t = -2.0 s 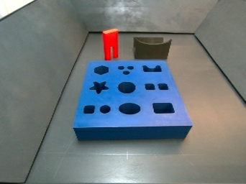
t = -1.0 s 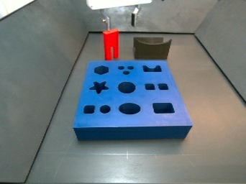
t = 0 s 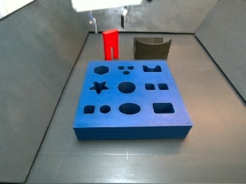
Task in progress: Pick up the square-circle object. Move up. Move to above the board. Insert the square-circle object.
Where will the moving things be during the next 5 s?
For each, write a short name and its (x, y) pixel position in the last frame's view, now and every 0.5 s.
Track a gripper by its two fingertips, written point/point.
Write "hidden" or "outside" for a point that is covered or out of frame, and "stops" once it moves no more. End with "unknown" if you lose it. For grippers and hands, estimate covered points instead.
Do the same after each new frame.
red two-pronged peg: (111, 43) (111, 43) (110, 43) (110, 43) (111, 42) (110, 37) (112, 23) (119, 3) (124, 0) hidden hidden
gripper: (123, 29)/(99, 33) (122, 37)/(99, 42) (116, 43)/(106, 45) (116, 42)/(106, 45) (117, 42)/(107, 44) (116, 37)/(106, 39) (119, 21)/(108, 22) (126, 1)/(115, 2) outside outside outside

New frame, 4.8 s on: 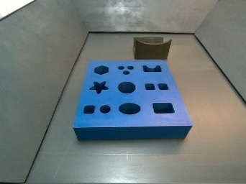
red two-pronged peg: hidden hidden hidden (115, 0) (101, 24) (87, 67) (80, 82) (86, 82) (89, 85) (90, 90) (91, 89)
gripper: outside outside outside outside (114, 21)/(93, 19) (103, 71)/(80, 69) (91, 86)/(69, 85) (102, 82)/(82, 81) (102, 89)/(82, 88) (104, 93)/(84, 91) (105, 91)/(85, 90)

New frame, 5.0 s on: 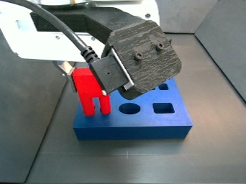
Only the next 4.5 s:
red two-pronged peg: (91, 89) (93, 87) (93, 86) (91, 88) (89, 91) (89, 95) (90, 99) (89, 101) (87, 102) (86, 103)
blue board with shaped holes: (131, 96) (131, 96) (131, 96) (130, 96) (129, 96) (128, 96) (127, 95) (125, 96) (124, 95) (122, 95)
gripper: (105, 91)/(85, 90) (107, 88)/(87, 87) (106, 88)/(87, 87) (105, 89)/(86, 88) (102, 92)/(83, 91) (102, 97)/(84, 96) (102, 100)/(84, 100) (101, 102)/(83, 102) (99, 105)/(81, 104) (98, 106)/(80, 105)

